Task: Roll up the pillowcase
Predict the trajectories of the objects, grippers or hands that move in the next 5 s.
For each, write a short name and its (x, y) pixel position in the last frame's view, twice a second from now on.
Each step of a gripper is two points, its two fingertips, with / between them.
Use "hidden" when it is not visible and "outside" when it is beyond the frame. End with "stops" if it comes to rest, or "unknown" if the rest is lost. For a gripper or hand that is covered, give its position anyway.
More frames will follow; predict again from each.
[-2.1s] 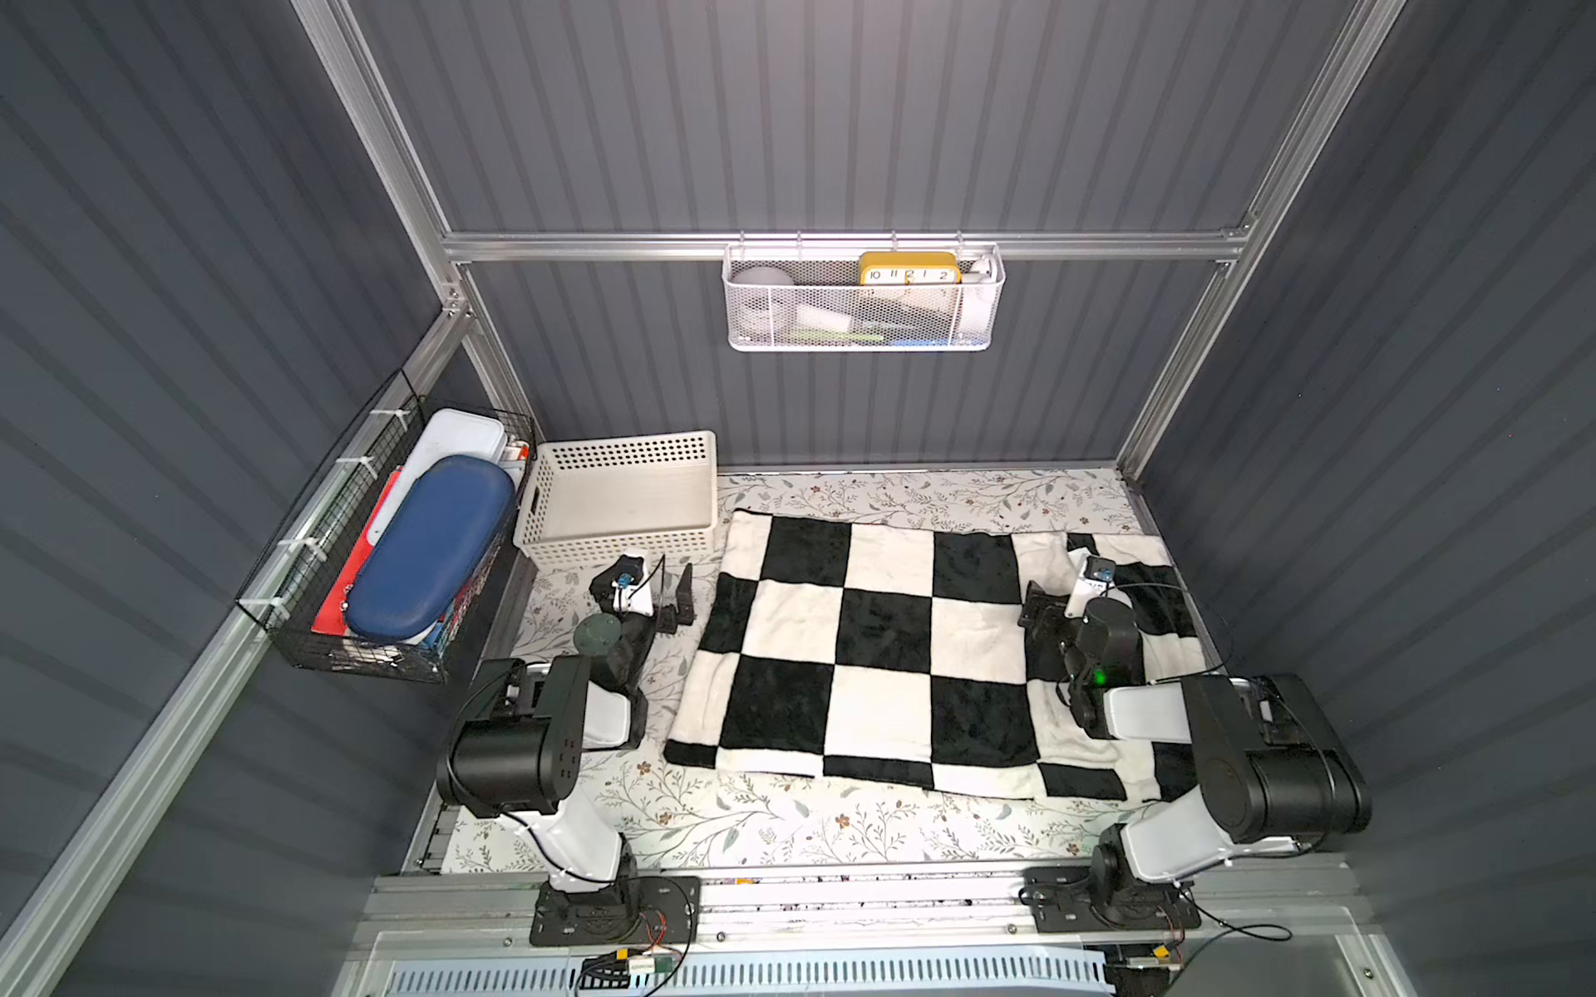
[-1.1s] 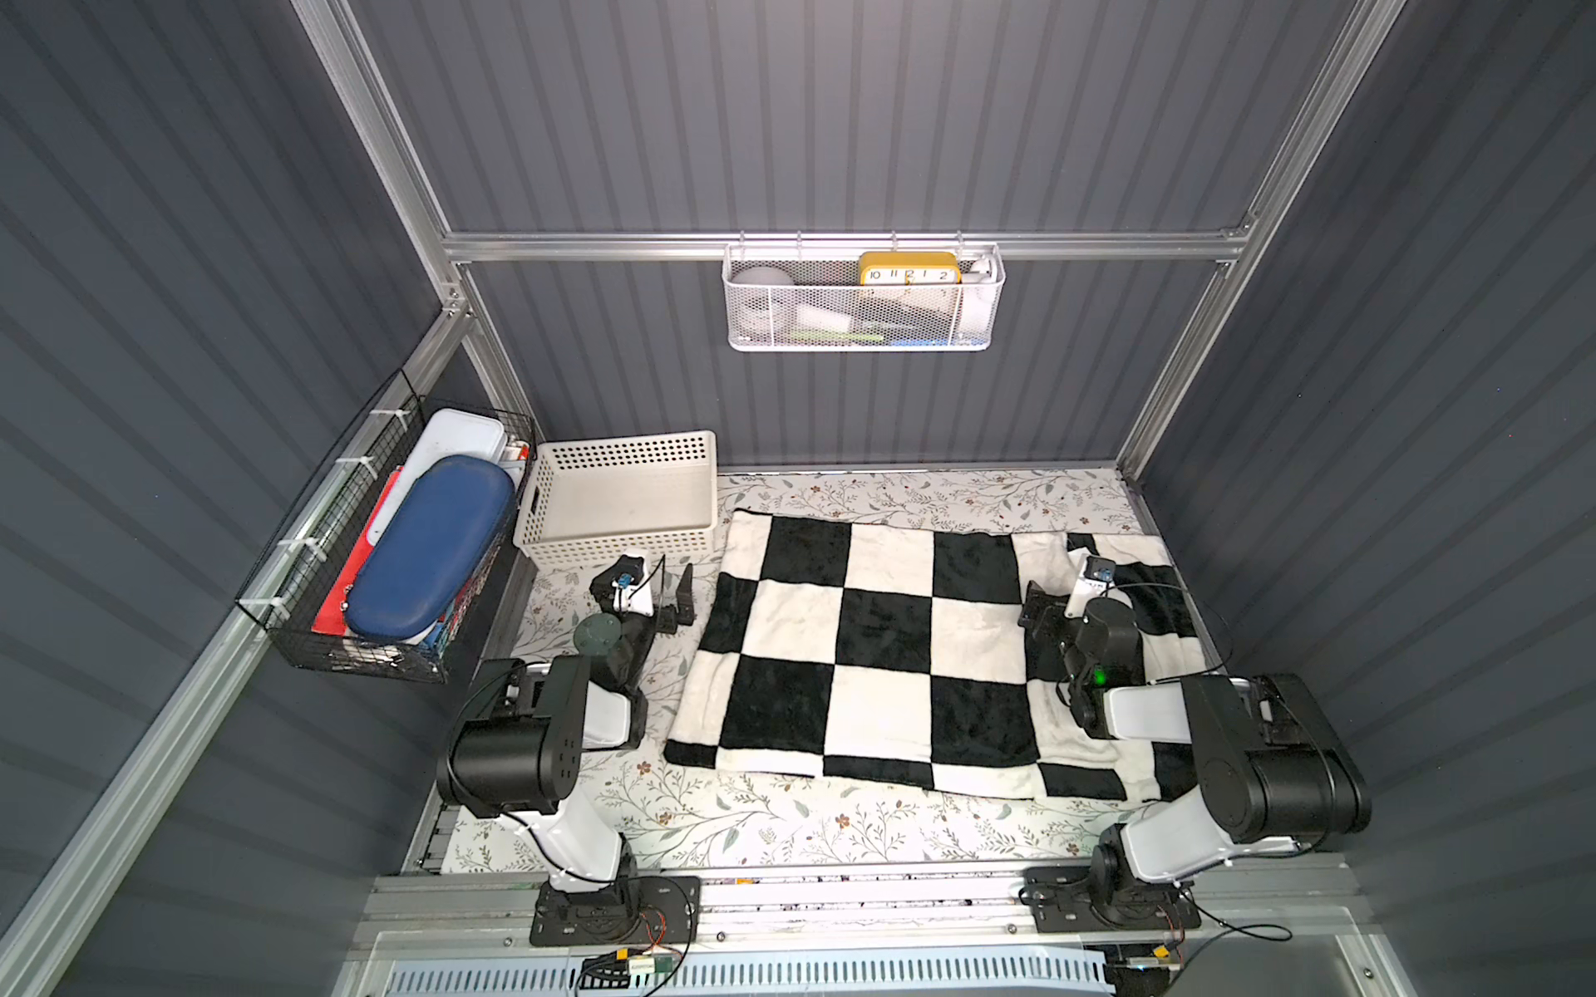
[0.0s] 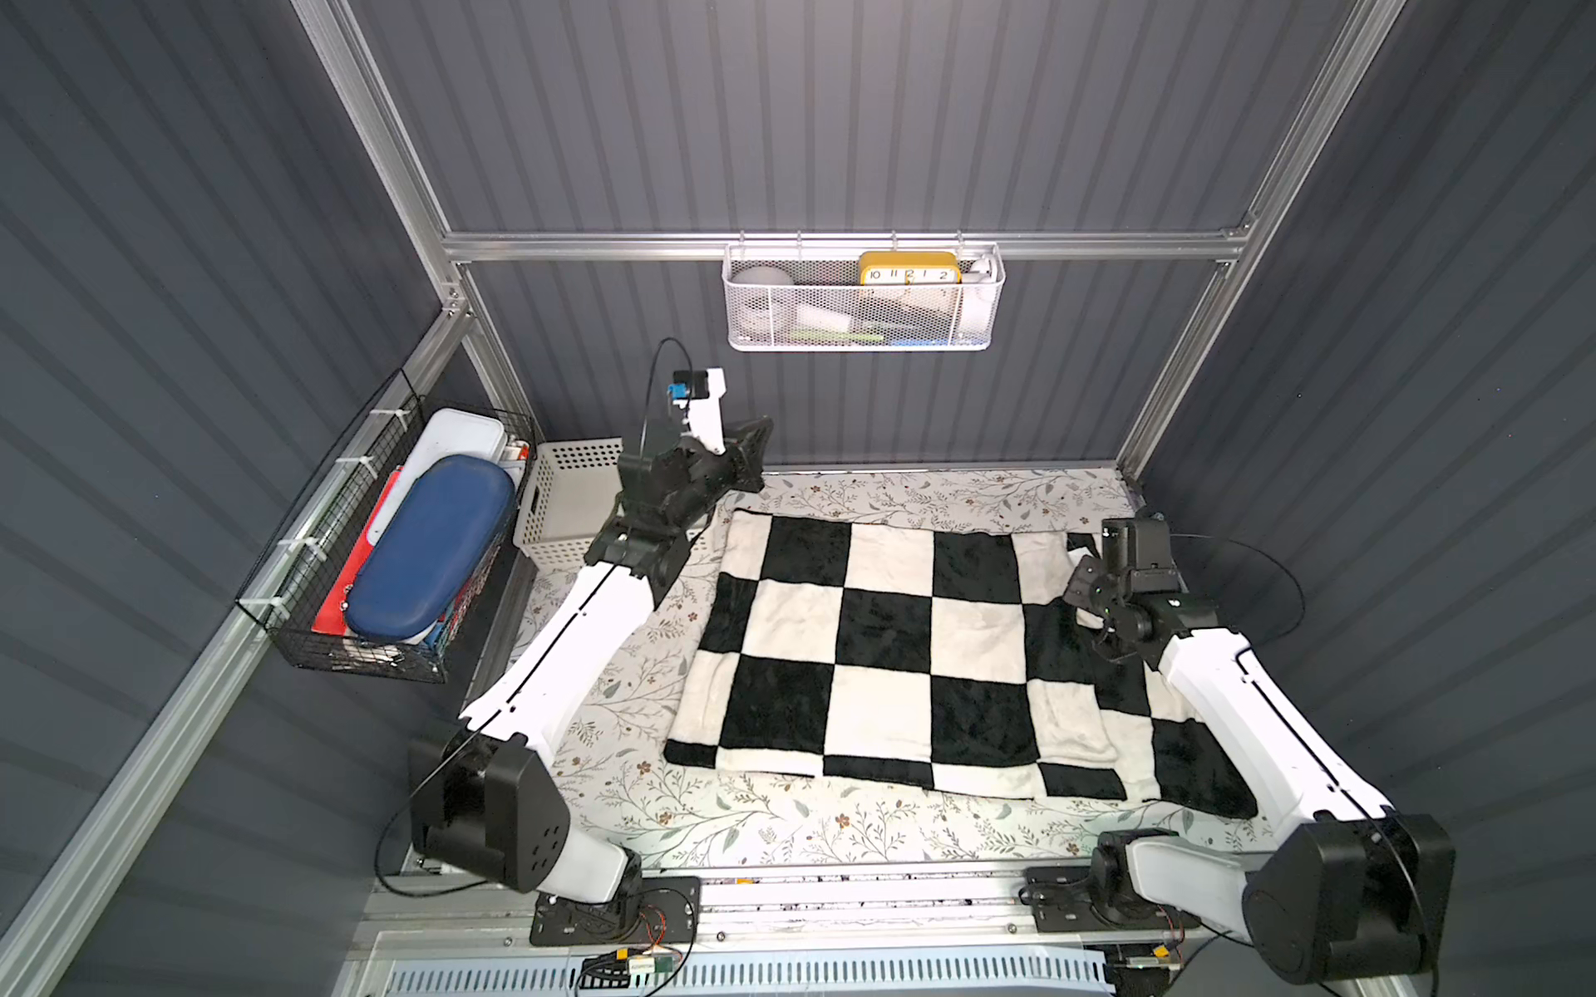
robot's left gripper: (767, 421)/(767, 421) (810, 476)/(811, 476) (812, 545)/(812, 545) (811, 544)/(811, 544) (811, 525)/(811, 525) (799, 478)/(810, 474) (716, 611)/(753, 588) (663, 745)/(704, 708) (666, 730)/(697, 699) (668, 751)/(697, 723) (674, 732)/(693, 714)
robot's right gripper: (1097, 582)/(1097, 582) (1102, 565)/(1102, 565) (1115, 588)/(1115, 588) (1109, 588)/(1109, 588) (1100, 566)/(1100, 566) (1108, 539)/(1110, 540) (1099, 648)/(1113, 660) (1078, 679)/(1097, 697) stops

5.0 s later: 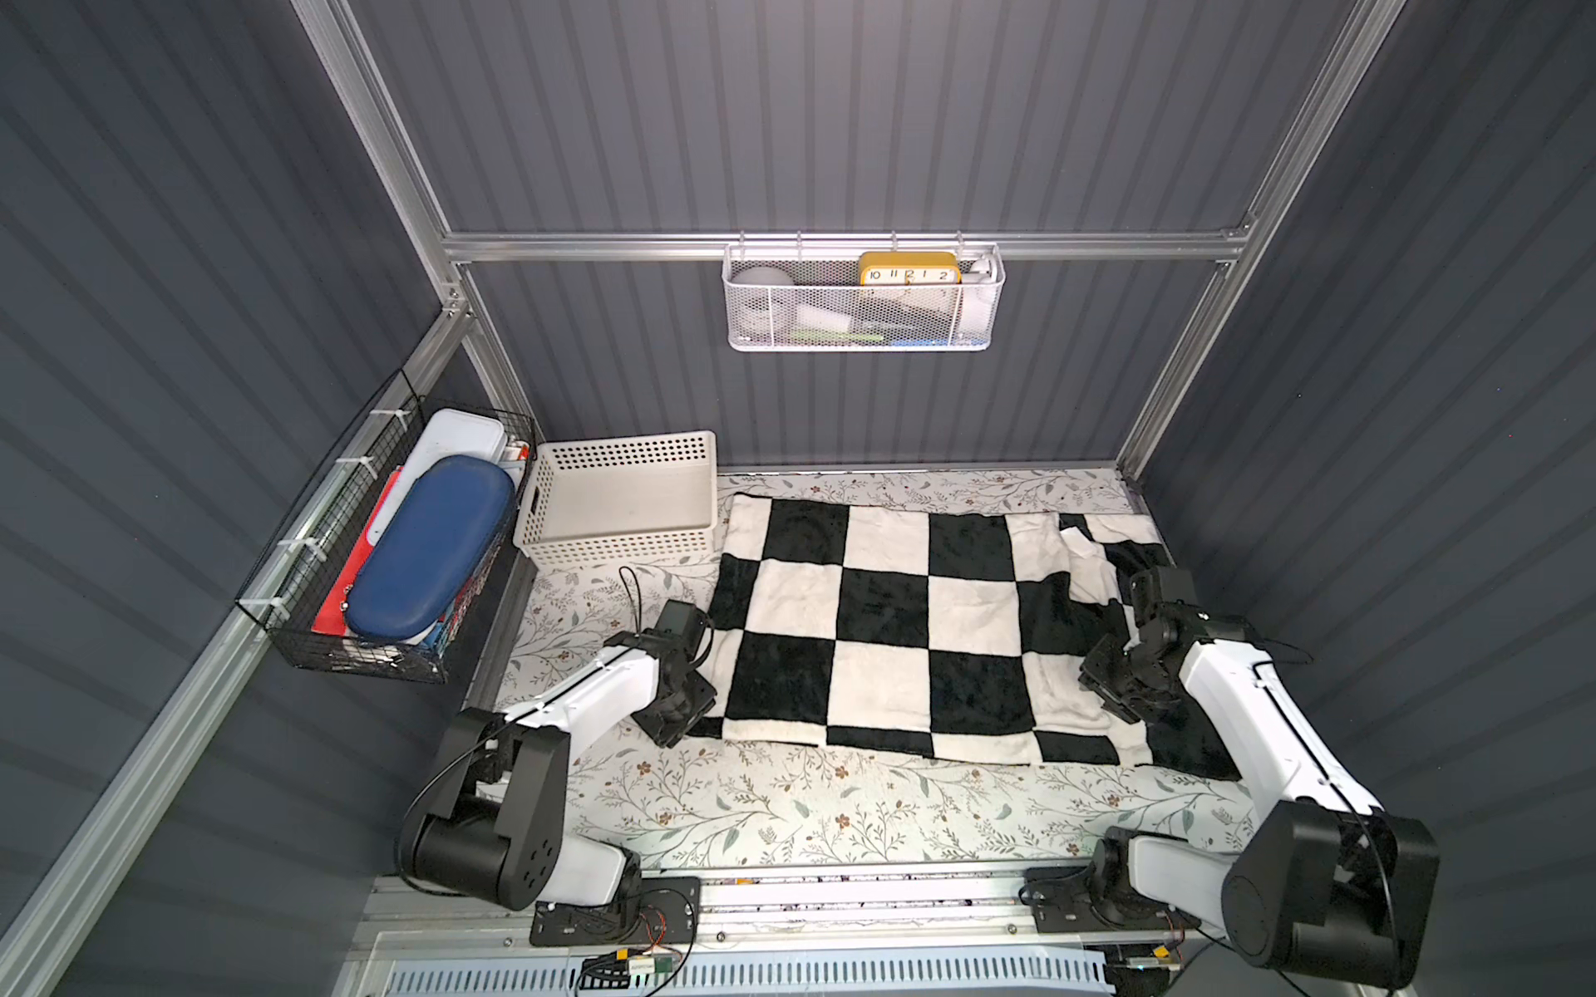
black and white checkered pillowcase: (950, 636) (950, 636) (950, 636) (950, 636) (950, 636) (950, 636) (950, 636) (950, 636) (954, 621) (959, 597) (959, 579)
robot's left gripper: (674, 731)/(694, 713) (677, 721)/(688, 710) (674, 738)/(692, 723) (684, 721)/(686, 719) (697, 689)/(699, 688) (704, 687)/(705, 686) (704, 687)/(705, 686) (704, 685)/(705, 684) (702, 649)/(704, 648) (695, 582)/(696, 581) (709, 522)/(710, 521)
robot's right gripper: (1083, 686)/(1104, 703) (1092, 678)/(1113, 695) (1094, 679)/(1116, 696) (1132, 692)/(1164, 721) (1200, 764)/(1222, 804) (1232, 757)/(1251, 797) (1223, 769)/(1235, 797) (1225, 772)/(1226, 773) (1221, 705)/(1222, 706) (1243, 652)/(1244, 653) (1218, 596)/(1218, 597)

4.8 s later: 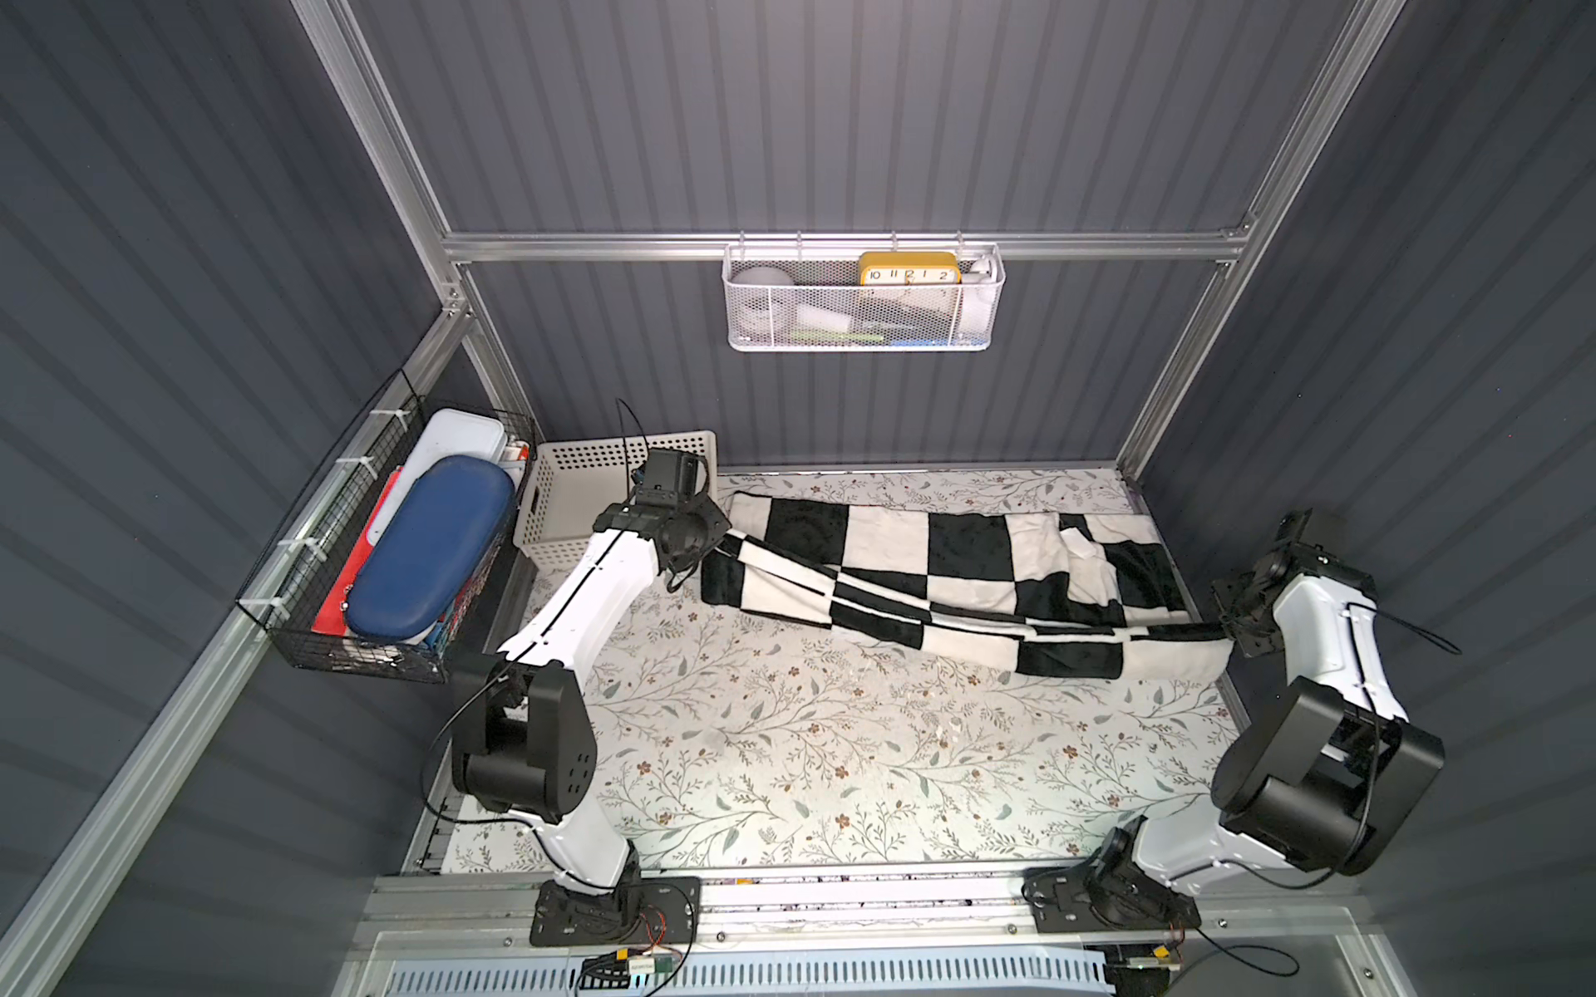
robot's left gripper: (706, 532)/(708, 531) (714, 507)/(716, 506) (725, 472)/(726, 471) (728, 481)/(729, 480) (717, 476)/(744, 457) (732, 469)/(766, 450) (798, 532)/(798, 532) (806, 541)/(806, 541) stops
robot's right gripper: (1232, 623)/(1233, 624) (1214, 548)/(1214, 549) (1208, 515)/(1208, 516) (1185, 510)/(1185, 511) (1165, 500)/(1175, 518) (1151, 504)/(1155, 512) (1046, 516)/(1046, 516) (1047, 516)/(1047, 516) (1020, 557)/(1020, 557) (1008, 533)/(1008, 533) (1019, 487)/(1019, 487)

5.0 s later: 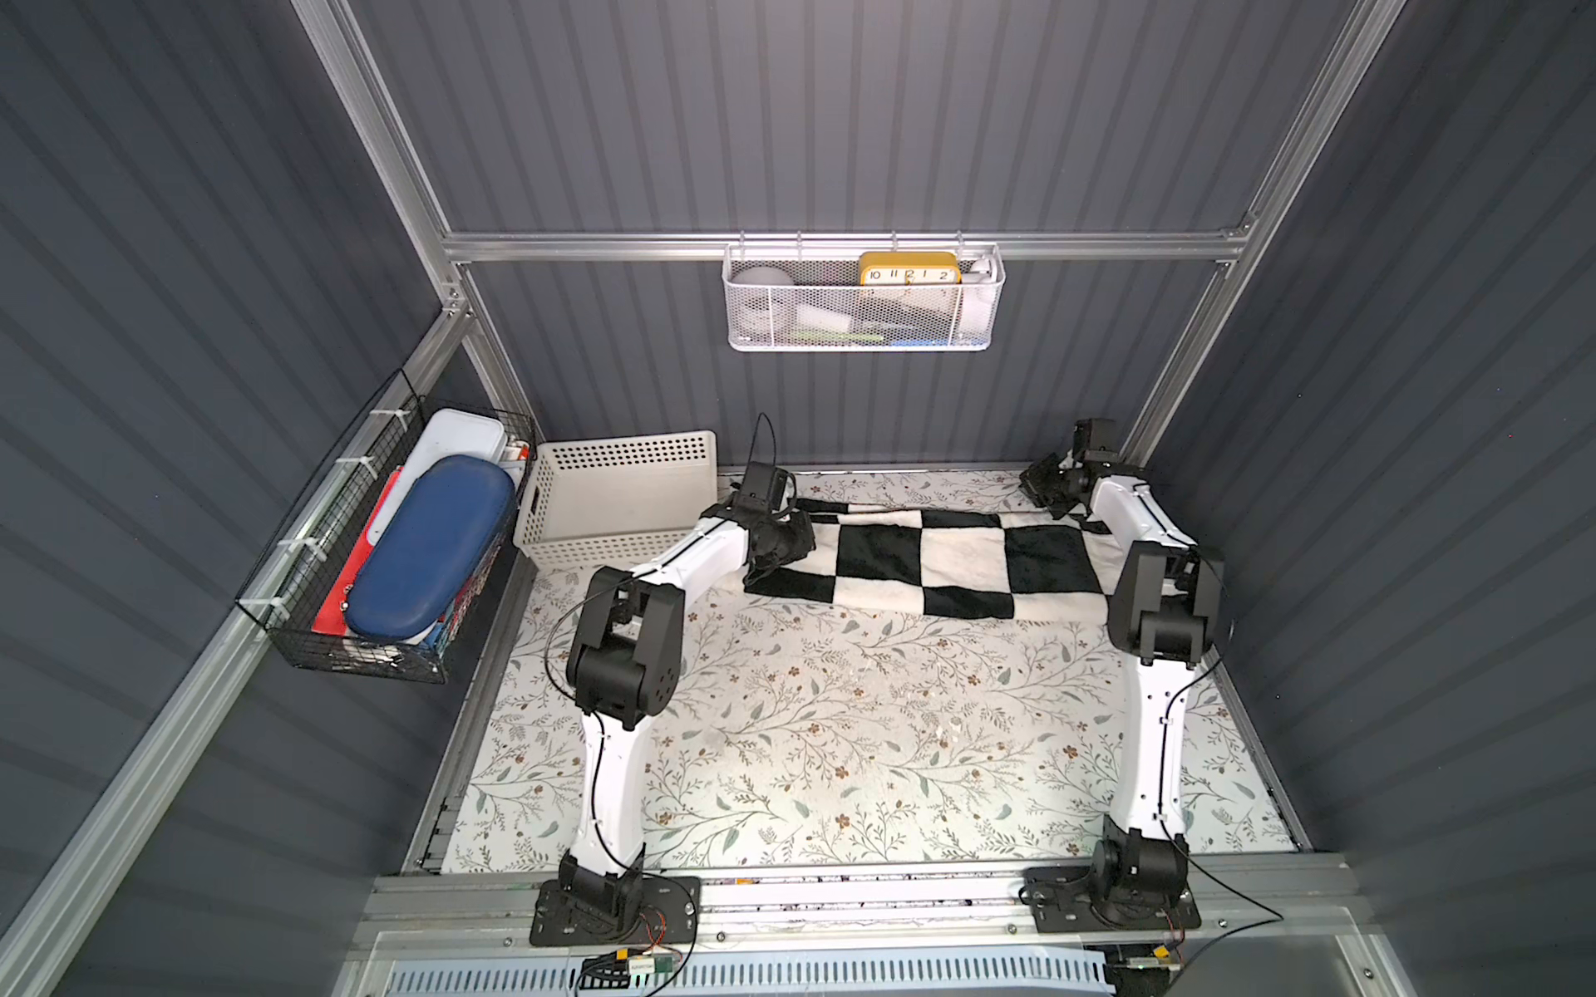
black and white checkered pillowcase: (958, 561) (958, 561) (958, 558) (958, 558) (957, 560) (954, 576) (949, 604) (941, 648) stops
robot's left gripper: (808, 545)/(808, 545) (806, 524)/(807, 524) (838, 500)/(838, 500) (816, 497)/(821, 496) (749, 519)/(749, 519) (735, 529)/(735, 529) (746, 535)/(746, 535) (793, 580)/(793, 580) (822, 615)/(822, 615) (826, 679)/(826, 679) (828, 683)/(828, 683)
robot's right gripper: (1019, 487)/(1019, 487) (974, 534)/(974, 534) (982, 538)/(982, 538) (976, 555)/(976, 555) (815, 555)/(815, 555) (808, 576)/(808, 576) (883, 694)/(883, 694) (943, 690)/(943, 690) (1047, 582)/(1047, 582) (1081, 558)/(1081, 558) (1118, 567)/(1118, 567)

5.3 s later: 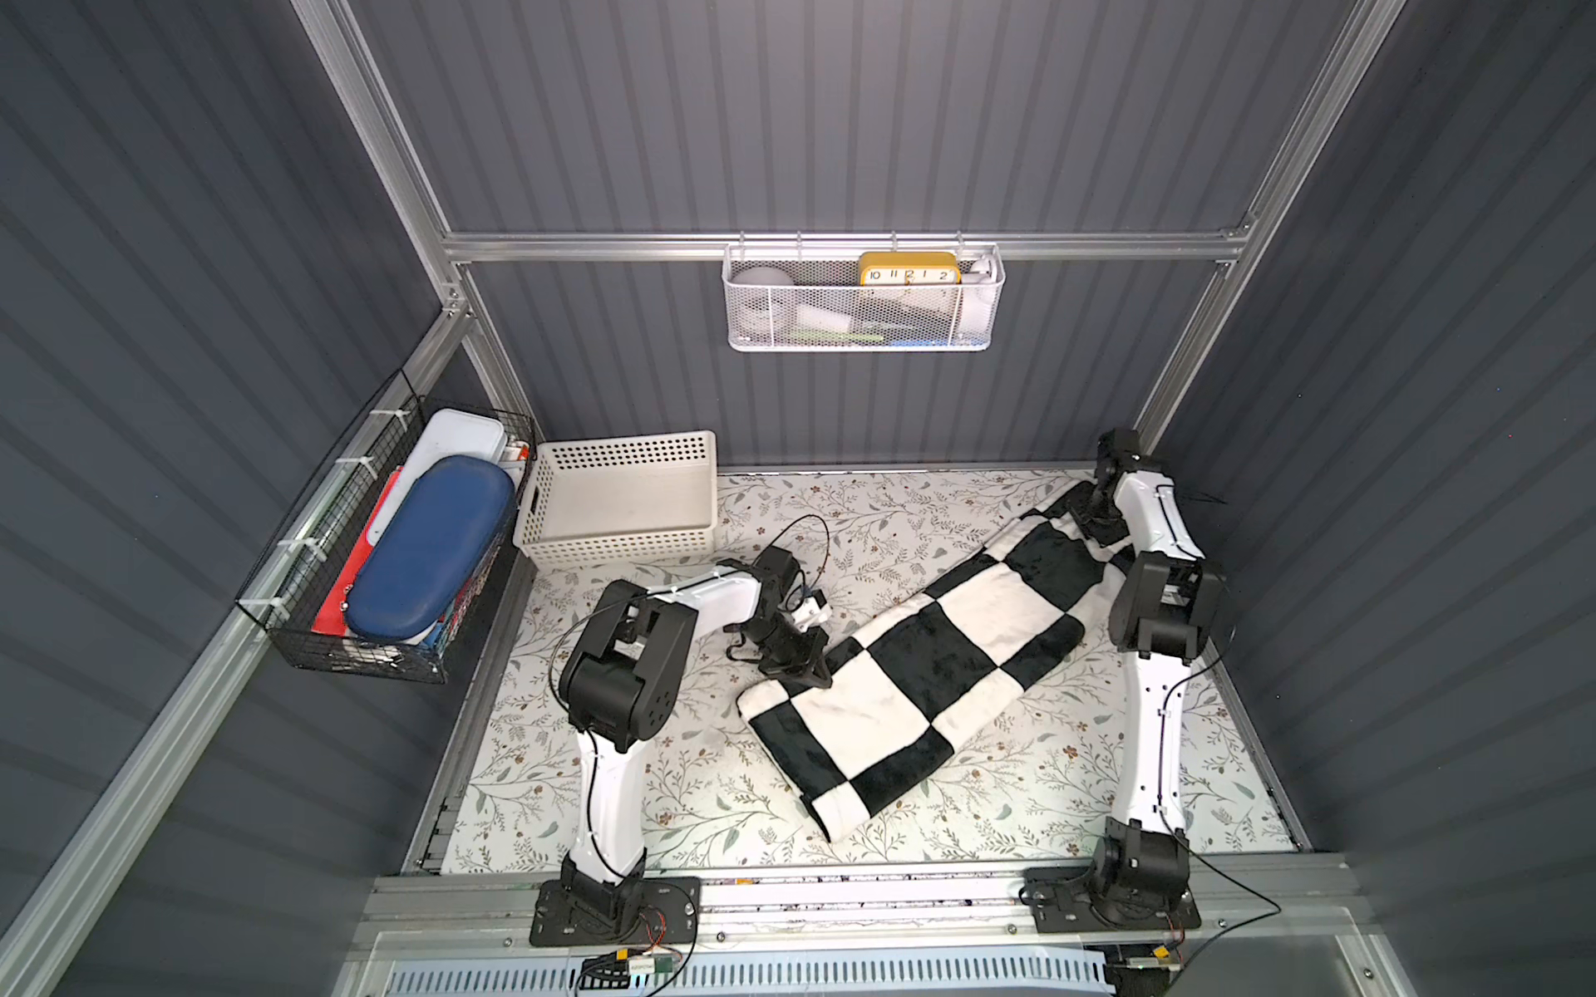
black and white checkered pillowcase: (943, 653) (939, 652) (938, 651) (938, 651) (950, 647) (973, 641) stops
robot's left gripper: (827, 686)/(827, 686) (857, 691)/(857, 691) (865, 630)/(865, 630) (807, 671)/(807, 671) (811, 717)/(811, 717) (861, 708)/(861, 708) (837, 726)/(865, 725) (843, 785)/(877, 783) (864, 803)/(900, 805) (871, 805)/(880, 805) (883, 786)/(885, 786)
robot's right gripper: (1082, 533)/(1082, 533) (1008, 488)/(1008, 488) (1032, 479)/(1032, 479) (964, 682)/(964, 682) (989, 681)/(989, 681) (1008, 621)/(1008, 621) (1022, 732)/(1049, 750) (1020, 786)/(1055, 810) (1025, 801)/(1055, 819) (1033, 816)/(1036, 818) (1036, 791)/(1037, 792)

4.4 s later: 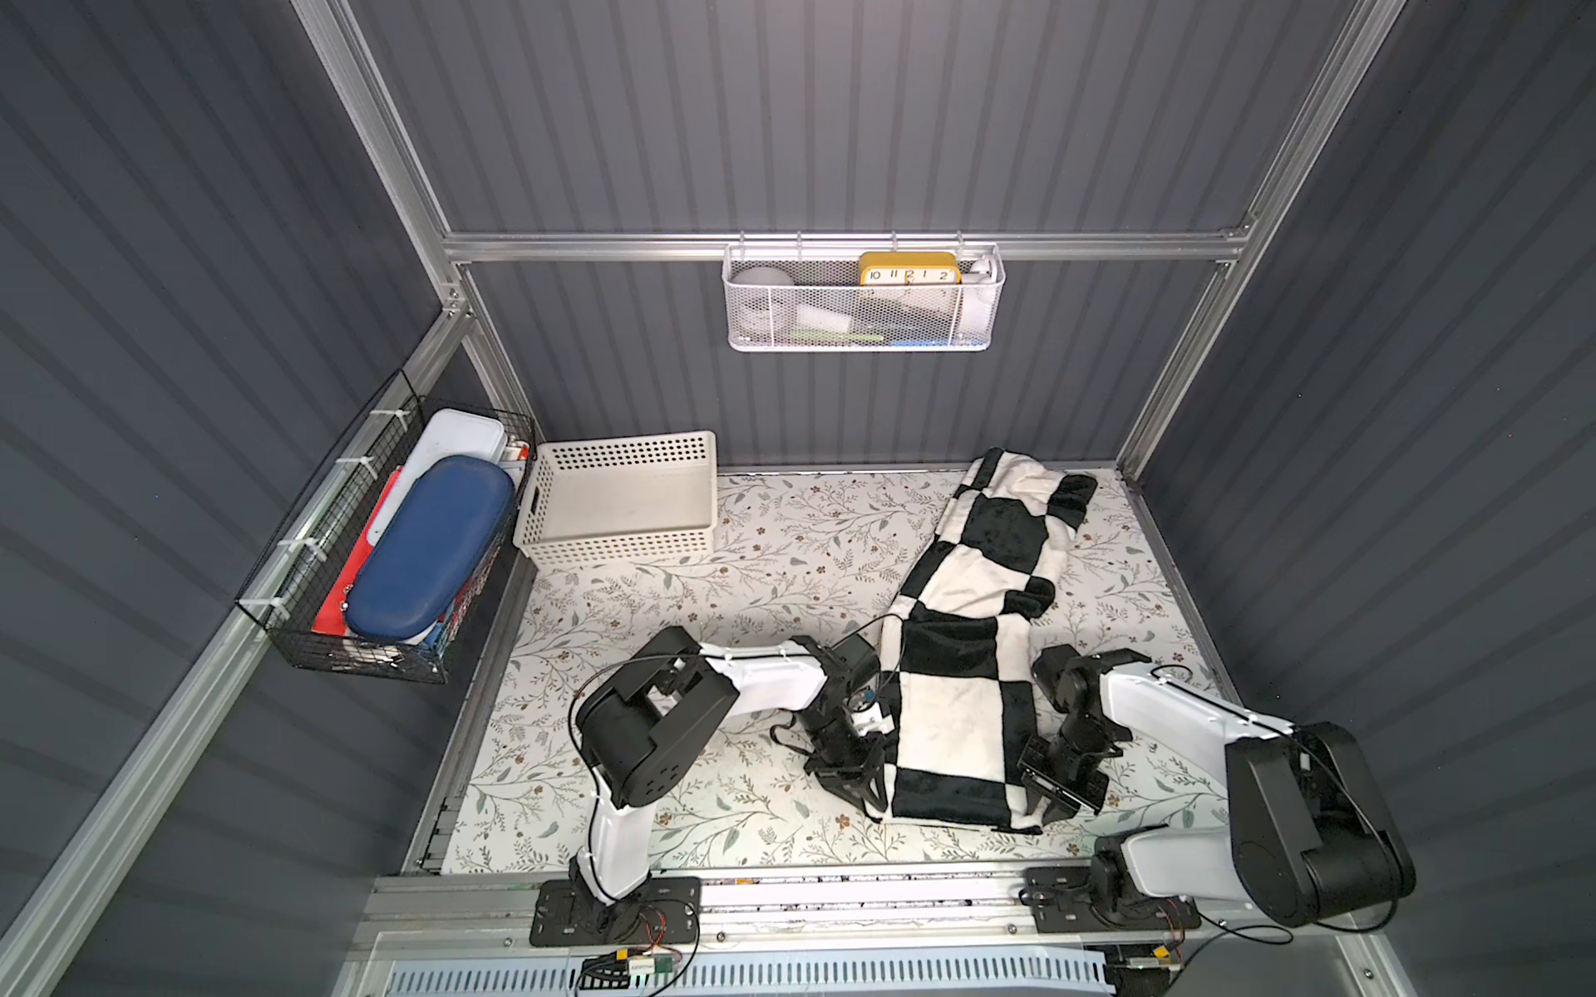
black and white checkered pillowcase: (975, 643) (976, 636) (978, 627) (978, 612) stops
robot's left gripper: (869, 806)/(882, 806) (879, 792)/(881, 792) (881, 753)/(883, 753) (882, 727)/(884, 727) (873, 707)/(891, 706) (856, 671)/(890, 670) (841, 663)/(847, 662) (843, 661)/(849, 661) (849, 668)/(862, 667) (838, 749)/(878, 734) (858, 755)/(899, 719)
robot's right gripper: (1029, 816)/(1039, 822) (1037, 799)/(1038, 800) (1041, 760)/(1042, 761) (1030, 730)/(1031, 731) (1028, 721)/(1032, 725) (1028, 674)/(1051, 692) (992, 741)/(992, 741) (960, 748)/(960, 748) (960, 662)/(960, 662) (969, 669)/(971, 669) (988, 662)/(1001, 667)

